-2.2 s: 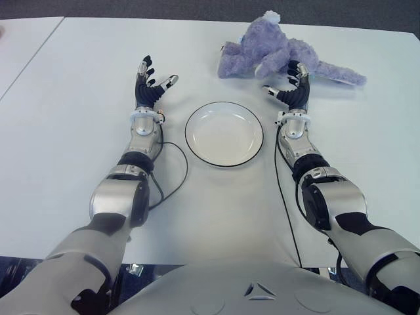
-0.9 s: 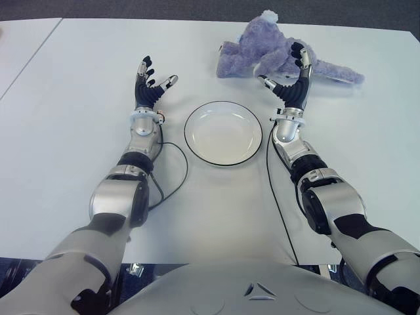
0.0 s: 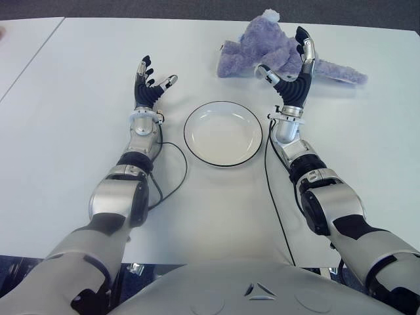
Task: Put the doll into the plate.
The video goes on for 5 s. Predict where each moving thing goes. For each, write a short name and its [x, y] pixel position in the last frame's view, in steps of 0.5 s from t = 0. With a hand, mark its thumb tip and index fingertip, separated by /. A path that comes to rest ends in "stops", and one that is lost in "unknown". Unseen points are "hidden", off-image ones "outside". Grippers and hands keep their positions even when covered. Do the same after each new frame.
left robot hand: [176, 77]/[144, 60] [176, 76]/[145, 60] [174, 72]/[145, 60] [172, 69]/[144, 60] [170, 68]/[144, 60] [170, 67]/[144, 60] [169, 66]/[144, 59] [169, 65]/[144, 59] [172, 64]/[146, 59] stops
right robot hand: [259, 66]/[304, 35] [258, 70]/[299, 37] [268, 77]/[297, 40] [288, 77]/[311, 40] [297, 89]/[314, 51] [308, 90]/[323, 51] [319, 86]/[330, 48] [327, 82]/[335, 47] [341, 81]/[346, 51] [346, 88]/[347, 65] [326, 97]/[323, 78]

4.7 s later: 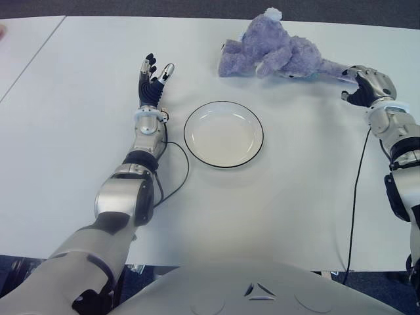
right robot hand: [343, 93]/[343, 73] [314, 100]/[309, 81] [296, 104]/[287, 87] [297, 105]/[285, 89] [299, 104]/[284, 91] [300, 103]/[288, 87] [305, 89]/[314, 56] [315, 55]/[347, 7] [307, 59]/[333, 14] [299, 63]/[318, 20] [291, 67]/[302, 28]

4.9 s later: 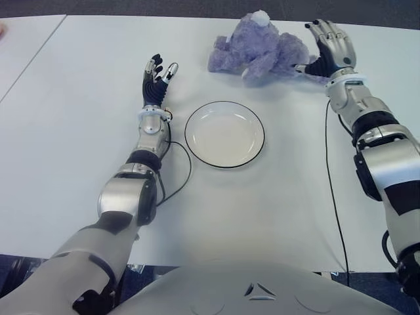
left robot hand: [177, 64]/[153, 59] [177, 64]/[154, 59] [178, 64]/[154, 59] [179, 64]/[155, 59] [180, 64]/[156, 59] [181, 65]/[156, 59] [182, 65]/[157, 60] [182, 65]/[157, 60] [183, 65]/[158, 60] [184, 65]/[160, 60] [187, 65]/[162, 60]
right robot hand: [293, 66]/[306, 26] [283, 71]/[288, 38] [274, 75]/[271, 51] [279, 79]/[274, 56] [289, 81]/[280, 62] [294, 89]/[283, 69] [298, 96]/[286, 76] [301, 100]/[288, 81] [302, 103]/[289, 85] [302, 106]/[291, 88] [306, 108]/[296, 90]

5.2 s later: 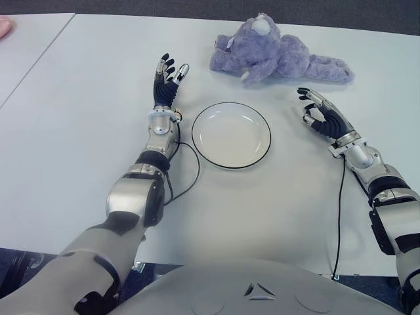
purple plush rabbit doll: [274, 56] [276, 59] [274, 58] [272, 57] [271, 56] [271, 56] [271, 57] [270, 57] [267, 58] [263, 59] [259, 60]
right robot hand: [308, 109]/[298, 91] [319, 125]/[309, 105] [315, 122]/[315, 95] [311, 118]/[321, 85] [314, 93]/[328, 54] [308, 67]/[325, 28] [295, 62]/[311, 25] [282, 73]/[292, 39] [275, 78]/[282, 46] [272, 80]/[278, 49] [269, 81]/[274, 52]

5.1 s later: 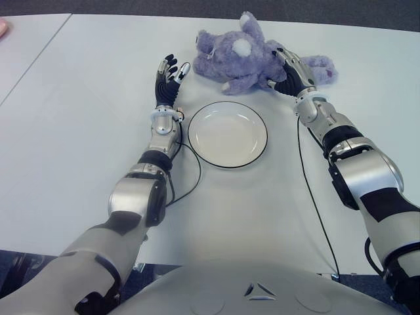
purple plush rabbit doll: [259, 60] [259, 63] [259, 67] stops
right robot hand: [268, 81]/[273, 53] [275, 81]/[278, 59] [280, 83]/[281, 63] [282, 85]/[283, 66] [285, 85]/[285, 67] [292, 83]/[290, 66] [299, 79]/[296, 65] [306, 75]/[302, 64] [308, 74]/[304, 64] [306, 75]/[306, 62] [292, 80]/[310, 50]

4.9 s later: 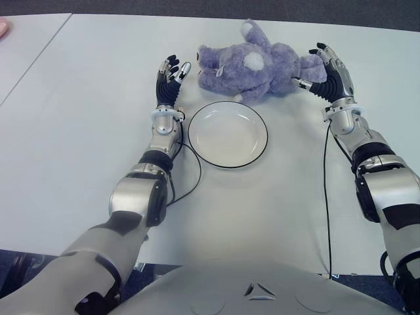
right robot hand: [292, 79]/[310, 51] [291, 82]/[312, 47] [292, 76]/[314, 38] [292, 70]/[311, 31] [289, 60]/[304, 20] [277, 45]/[288, 3] [264, 46]/[267, 9] [257, 47]/[258, 11] [254, 47]/[252, 10] [246, 44]/[245, 7] [237, 41]/[237, 3]

